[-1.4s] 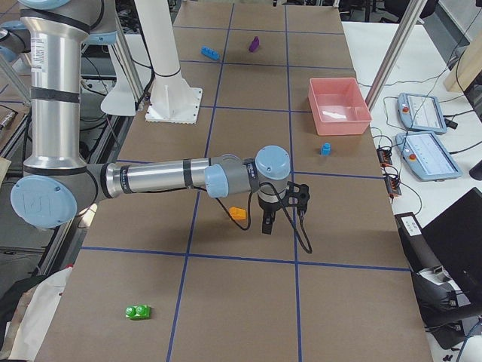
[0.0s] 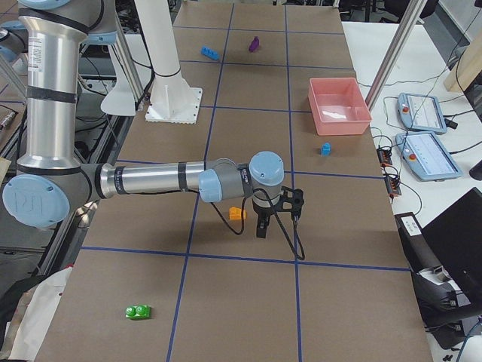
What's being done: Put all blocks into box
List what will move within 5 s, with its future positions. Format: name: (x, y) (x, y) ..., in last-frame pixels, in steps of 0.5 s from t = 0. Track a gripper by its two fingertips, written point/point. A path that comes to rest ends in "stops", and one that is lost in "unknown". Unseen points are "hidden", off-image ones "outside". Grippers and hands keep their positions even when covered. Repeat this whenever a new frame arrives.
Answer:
purple block: (254, 44) (254, 44) (254, 44) (254, 45) (254, 46) (257, 47) (259, 49) (265, 51) (287, 53) (308, 56) (321, 65)
robot's left gripper: (276, 3)/(273, 8) (272, 16)/(268, 21) (261, 28)/(258, 35) (251, 31)/(255, 39) (248, 39)/(254, 46) (250, 44)/(255, 49) (254, 49)/(257, 51) (261, 52)/(263, 54) (281, 53)/(284, 55) (308, 55)/(312, 57) (321, 66)/(325, 68)
robot's right gripper: (268, 208)/(264, 233) (267, 203)/(265, 227) (265, 200)/(265, 224) (265, 200)/(265, 224) (265, 198)/(265, 221) (264, 196)/(265, 218) (265, 197)/(266, 219) (268, 190)/(268, 211) (261, 192)/(260, 213) (248, 197)/(248, 217) (238, 204)/(238, 223)

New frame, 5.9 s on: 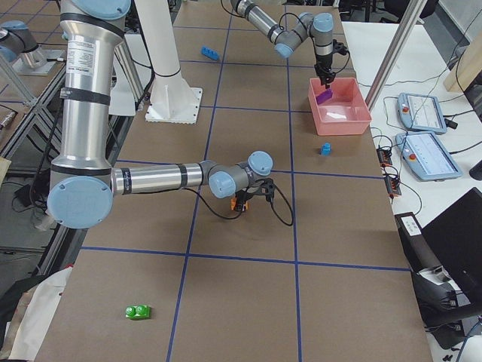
orange block: (239, 204) (273, 167) (307, 129) (341, 92) (337, 101) (333, 109) (330, 115) stops
long blue block: (210, 54) (210, 54) (210, 54) (210, 54) (210, 54) (210, 54) (210, 54) (210, 54) (210, 54) (210, 54) (227, 50)
robot's left gripper: (323, 86)/(327, 89) (324, 72)/(335, 78) (304, 56)/(311, 62) (278, 39)/(282, 43) (258, 29)/(259, 35) (241, 40)/(234, 49) (226, 48)/(217, 55) (218, 51)/(208, 56) (216, 52)/(207, 57) (215, 53)/(208, 57) (221, 52)/(219, 54)
robot's right gripper: (237, 201)/(237, 208) (278, 169)/(278, 176) (325, 124)/(324, 130) (338, 93)/(336, 98) (334, 84)/(331, 93) (332, 81)/(327, 97) (331, 97)/(327, 114) (326, 121)/(322, 140) (304, 156)/(301, 178) (263, 199)/(261, 224) (219, 232)/(218, 258)

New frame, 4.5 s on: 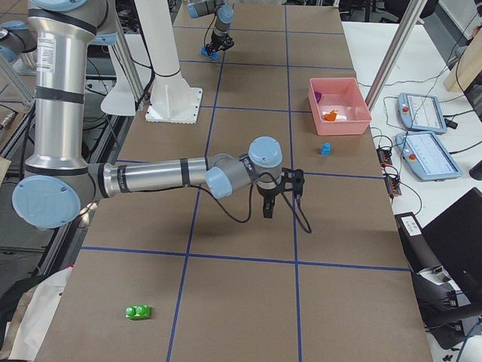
long blue block: (210, 54) (227, 50) (252, 48) (289, 50) (318, 60) (332, 70) (337, 94) (340, 107) stops
green block: (138, 311) (138, 311) (138, 311) (138, 311) (139, 311) hidden hidden (259, 232) (298, 159) (326, 106) (322, 106)
robot's left gripper: (215, 53)/(208, 57) (221, 52)/(219, 54) (251, 48)/(249, 50) (289, 46)/(289, 49) (320, 58)/(321, 61) (333, 68)/(335, 70) (329, 76)/(333, 82) (320, 66)/(325, 72) (308, 36)/(308, 42) (303, 5)/(299, 13) outside/(293, 6)
robot's right gripper: (263, 199)/(261, 224) (219, 232)/(218, 258) (172, 268)/(171, 296) (145, 290)/(142, 320) (134, 298)/(130, 328) (148, 305)/(147, 319) (200, 286)/(200, 297) (287, 223)/(288, 233) (327, 141)/(326, 149) (335, 98)/(334, 104) (336, 93)/(334, 101)

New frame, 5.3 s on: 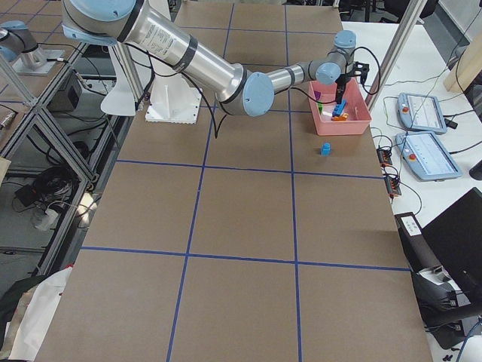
small blue block: (325, 149) (325, 149) (325, 149) (331, 141) (340, 127) (343, 116) (337, 112) hidden hidden hidden hidden
robot's left gripper: outside/(291, 6) outside/(291, 6) outside/(291, 6) outside/(291, 6) outside/(291, 6) outside/(291, 6) outside/(291, 6) outside/(287, 3) outside outside outside
robot's right gripper: (345, 92)/(342, 107) (343, 124)/(342, 140) (325, 140)/(325, 155) (323, 145)/(323, 156) (335, 137)/(336, 143) (342, 108)/(342, 114) (337, 96)/(337, 105) (337, 104)/(336, 120) (326, 151)/(327, 172) (295, 204)/(298, 229) (284, 221)/(288, 247)

